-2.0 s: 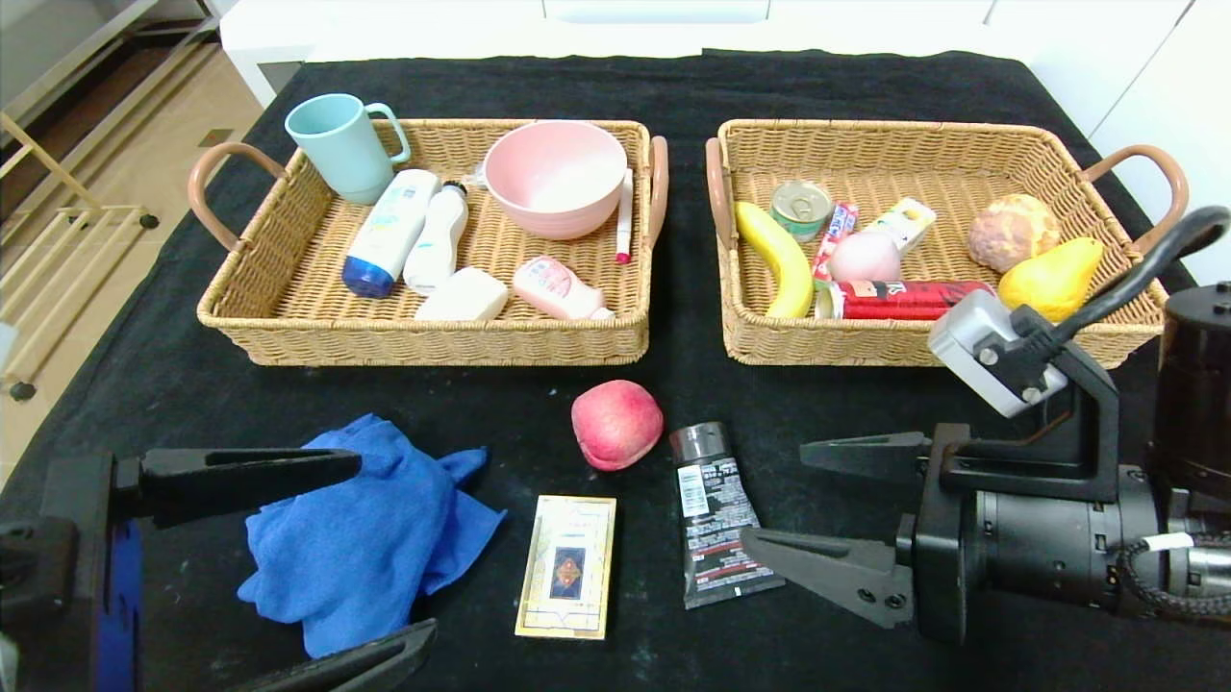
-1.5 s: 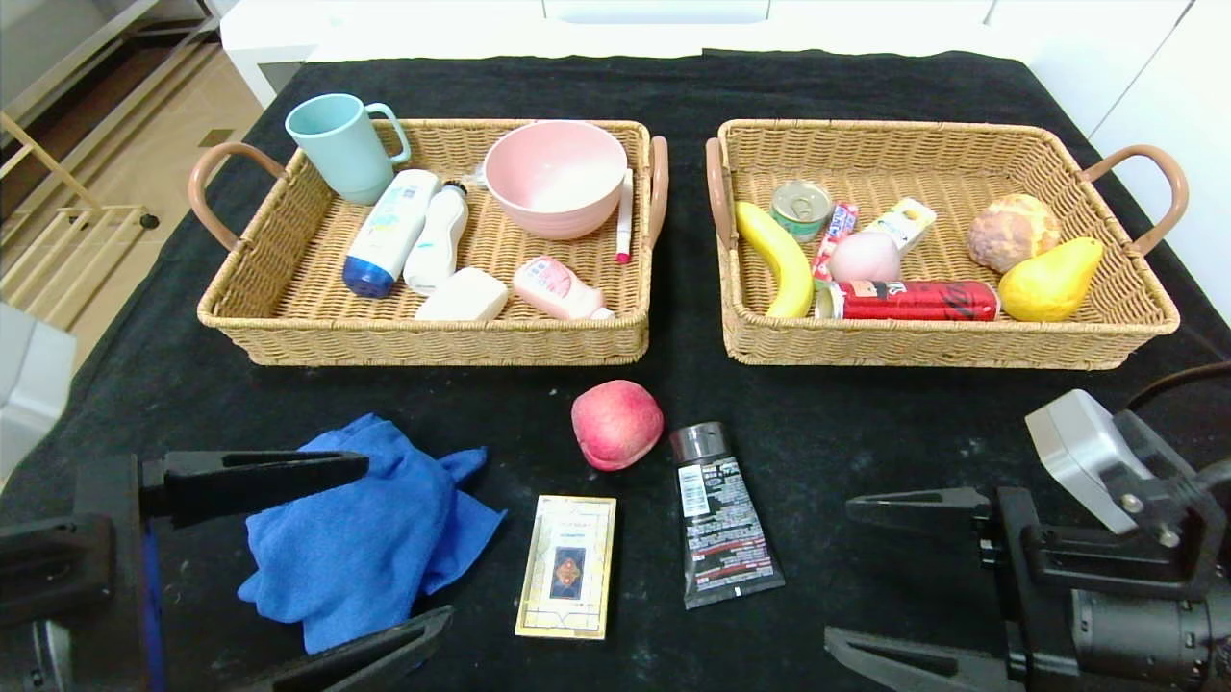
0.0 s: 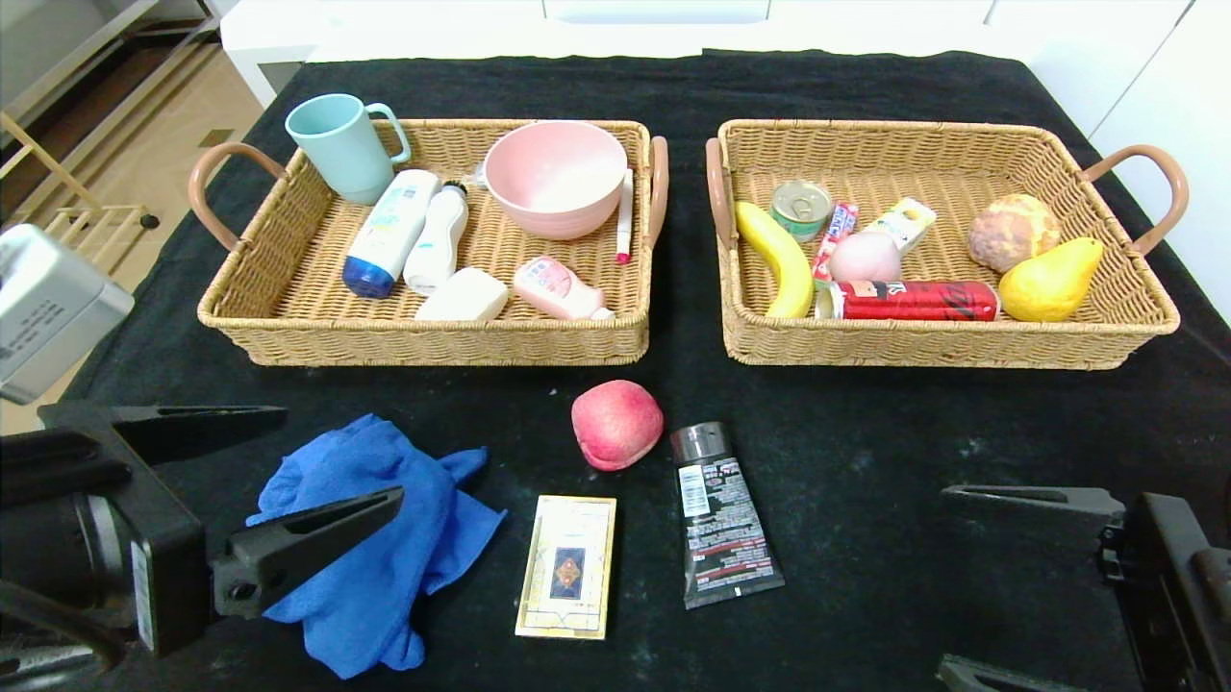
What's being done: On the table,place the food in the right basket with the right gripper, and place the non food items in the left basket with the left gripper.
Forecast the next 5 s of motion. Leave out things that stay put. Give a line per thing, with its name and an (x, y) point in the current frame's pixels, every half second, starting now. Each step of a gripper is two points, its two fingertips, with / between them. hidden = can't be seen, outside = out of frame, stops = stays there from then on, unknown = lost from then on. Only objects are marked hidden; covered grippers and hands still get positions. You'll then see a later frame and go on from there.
blue cloth: (365, 540) (365, 540) (365, 540) (365, 540) (365, 541) (366, 544) (367, 546) (367, 544) (367, 542) (359, 532) (347, 519)
left gripper: (287, 413)/(402, 494) (304, 391)/(425, 447) (312, 431)/(419, 494) (321, 472)/(416, 544) (336, 494)/(421, 570) (348, 504)/(422, 586) (355, 509)/(423, 585) (363, 522)/(409, 574) (371, 535)/(394, 564) (356, 531)/(374, 555) (333, 522)/(352, 546)
right gripper: (941, 492)/(941, 667) (948, 480)/(944, 651) (942, 475)/(935, 634) (942, 473)/(933, 633) (942, 475)/(933, 635) (940, 480)/(932, 640) (938, 485)/(929, 646) (936, 485)/(926, 645) (933, 486)/(924, 644) (931, 484)/(921, 638) (928, 480)/(918, 629)

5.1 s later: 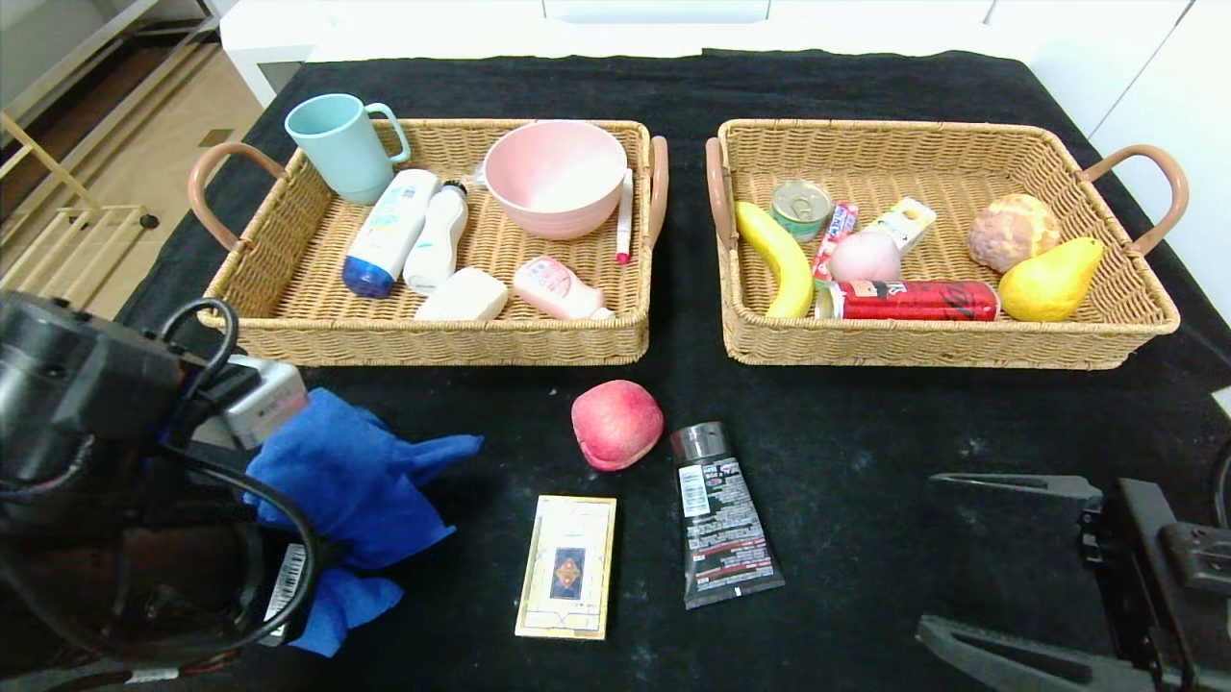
blue cloth: (344, 515) (270, 435) (229, 299) (267, 184) (373, 171) (417, 192) (428, 213) (435, 232) (442, 243) stops
left gripper: (327, 519)/(346, 544) (268, 450)/(292, 477) (240, 322)/(263, 346) (278, 210)/(301, 232) (380, 181)/(403, 203) (427, 192)/(449, 214) (437, 214)/(459, 235) (425, 207)/(470, 248) (404, 196)/(482, 259) (408, 237)/(499, 301) (434, 321)/(530, 383)
right gripper: (927, 479)/(917, 627) (930, 460)/(913, 594) (924, 457)/(903, 583) (922, 452)/(896, 570) (927, 444)/(899, 558) (930, 440)/(901, 553) (931, 439)/(903, 552) (931, 442)/(903, 556) (928, 447)/(901, 562) (923, 452)/(897, 567) (917, 457)/(890, 571)

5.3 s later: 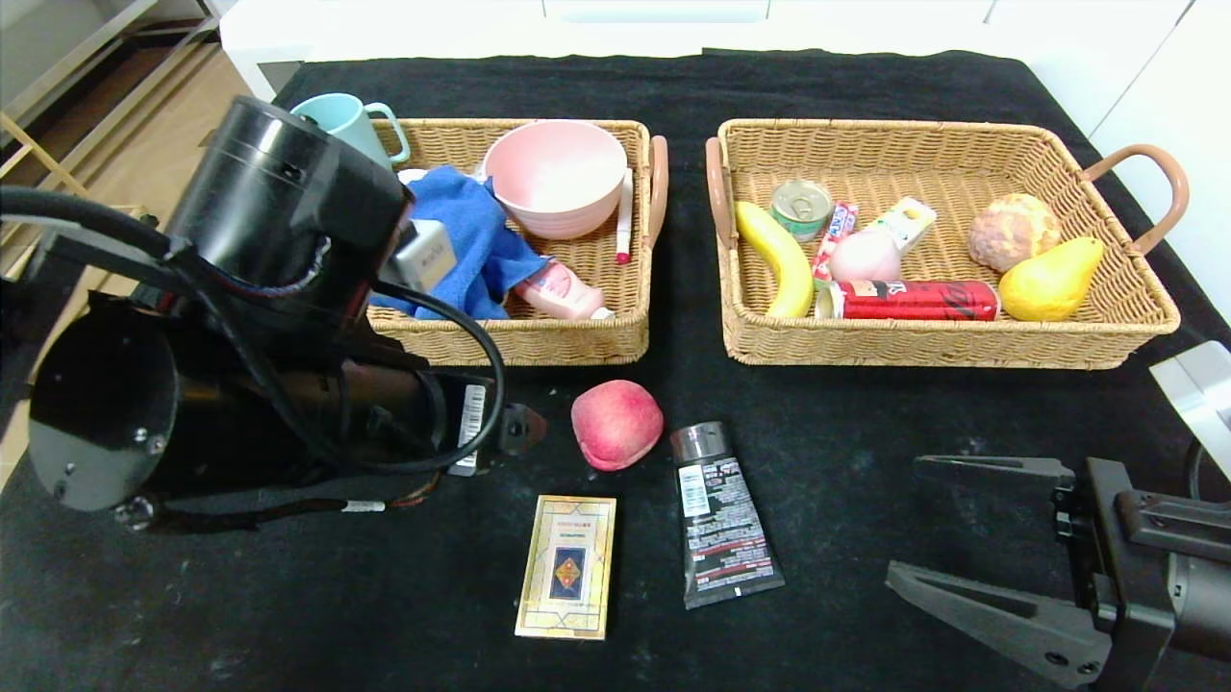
cream and gold card box: (567, 567) (567, 567) (567, 567) (567, 567) (563, 568) (560, 569) (560, 569) (543, 552) (524, 533) (457, 464) (440, 329)
left gripper: (448, 365)/(546, 427) (478, 435)/(579, 483) (505, 501)/(609, 536) (510, 535)/(617, 560) (517, 545)/(609, 566) (523, 554)/(602, 571) (523, 554)/(602, 571) (505, 537)/(587, 554) (484, 518)/(570, 535) (418, 440)/(516, 454) (406, 302)/(508, 315)

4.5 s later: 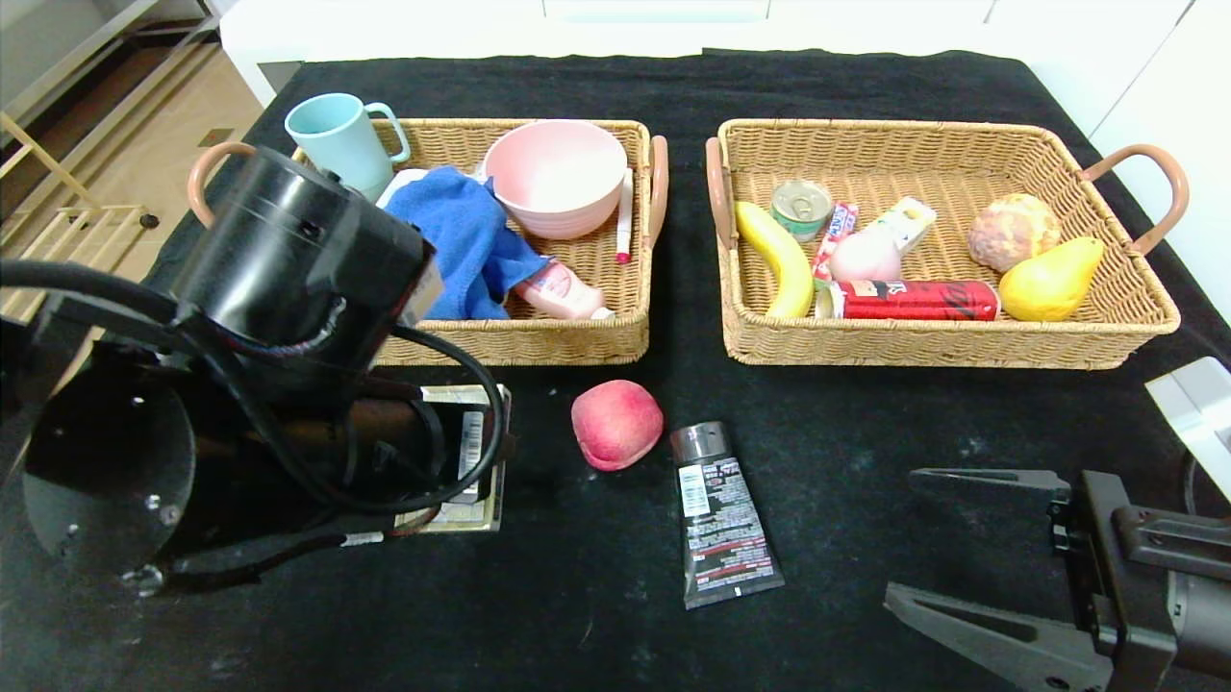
cream and gold card box: (452, 459) (444, 324) (490, 256) (516, 225) (529, 229) (539, 235) (541, 268) hidden hidden (542, 279) (542, 279)
small pink bottle: (562, 290) (562, 290) (562, 290) (562, 290) (562, 290) (565, 293) (581, 291) hidden hidden (587, 290) (587, 290)
left gripper: (413, 434)/(512, 448) (409, 298)/(509, 311) (452, 242)/(535, 252) (480, 218)/(557, 227) (493, 223)/(570, 233) (502, 231)/(578, 241) (485, 230)/(590, 241) (516, 279)/(636, 294) (567, 347)/(693, 367) (635, 423)/(759, 442) (662, 489)/(785, 499)
right gripper: (910, 471)/(885, 594) (906, 473)/(883, 594) (908, 469)/(885, 590) (912, 467)/(887, 590) (915, 464)/(890, 587) (917, 465)/(892, 588) (916, 467)/(892, 590) (916, 465)/(892, 587) (917, 462)/(891, 582) (937, 439)/(909, 553) (951, 421)/(921, 533)

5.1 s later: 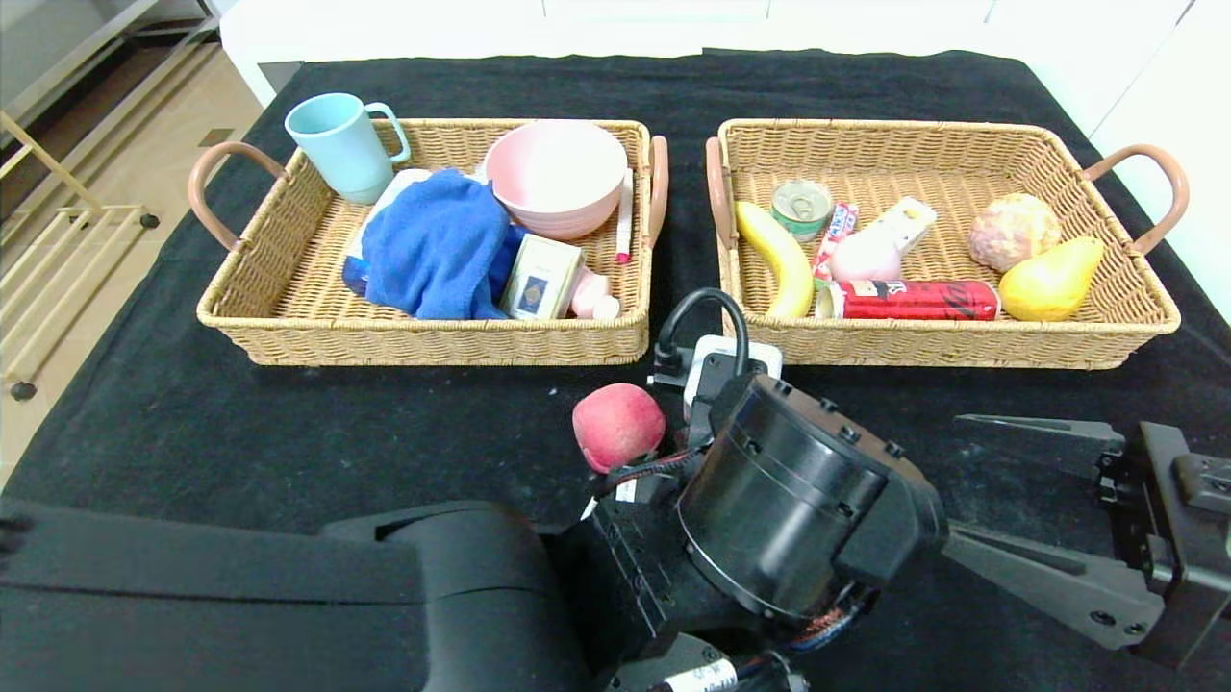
black tube: hidden (721, 519) (721, 519) (725, 519) (727, 519) hidden hidden hidden (633, 346) (569, 262) (534, 209)
left gripper: (665, 506)/(789, 513) (670, 516)/(788, 519) (673, 523)/(783, 519) (693, 525)/(765, 519) (698, 525)/(760, 519) (694, 514)/(757, 509) (690, 504)/(755, 500) (671, 450)/(739, 452) (618, 365)/(690, 371) (535, 258)/(608, 263) (502, 207)/(572, 211)
right gripper: (954, 417)/(923, 529) (950, 421)/(923, 532) (950, 419)/(921, 531) (950, 419)/(921, 531) (950, 423)/(921, 534) (948, 425)/(920, 537) (945, 428)/(918, 539) (942, 432)/(913, 543) stops

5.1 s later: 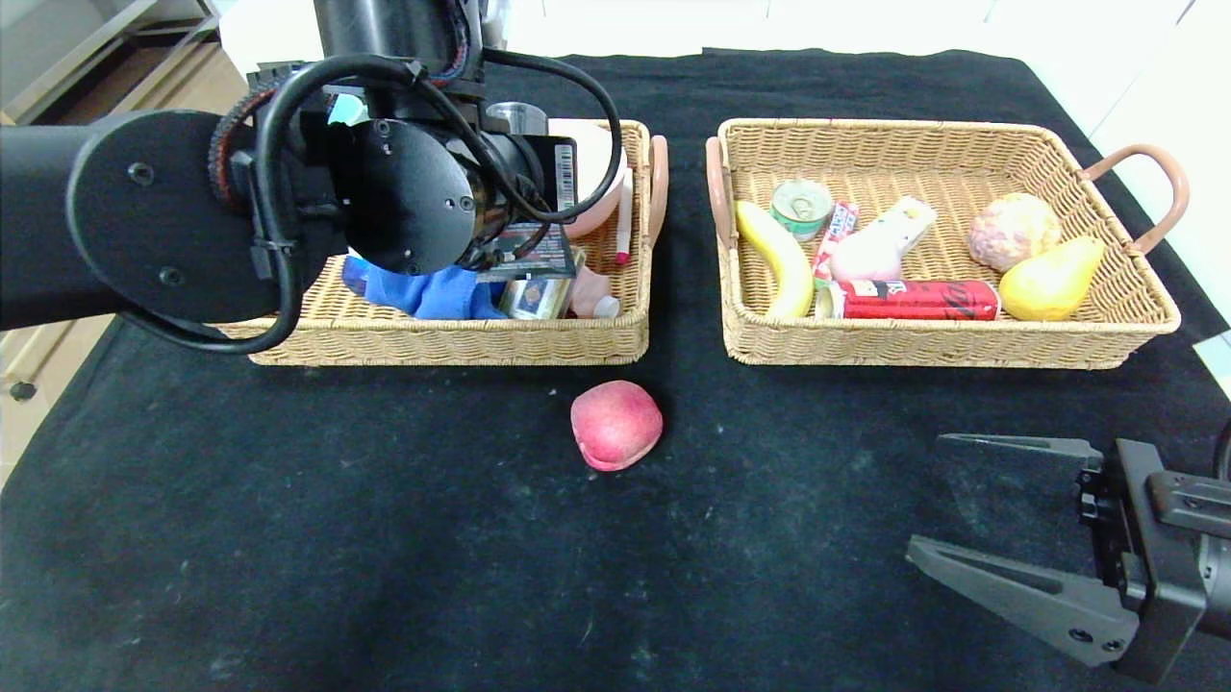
black tube: (525, 196) (542, 210) (558, 258) stops
left gripper: (494, 194)/(564, 198) (502, 195)/(582, 199) (492, 207)/(606, 211) (507, 241)/(629, 248) (540, 311)/(664, 323) (548, 365)/(664, 382) (553, 402)/(664, 419) (562, 417)/(666, 434) (572, 423)/(661, 438) stops
right gripper: (937, 436)/(908, 548) (939, 436)/(909, 547) (940, 437)/(911, 551) (938, 443)/(909, 559) stops

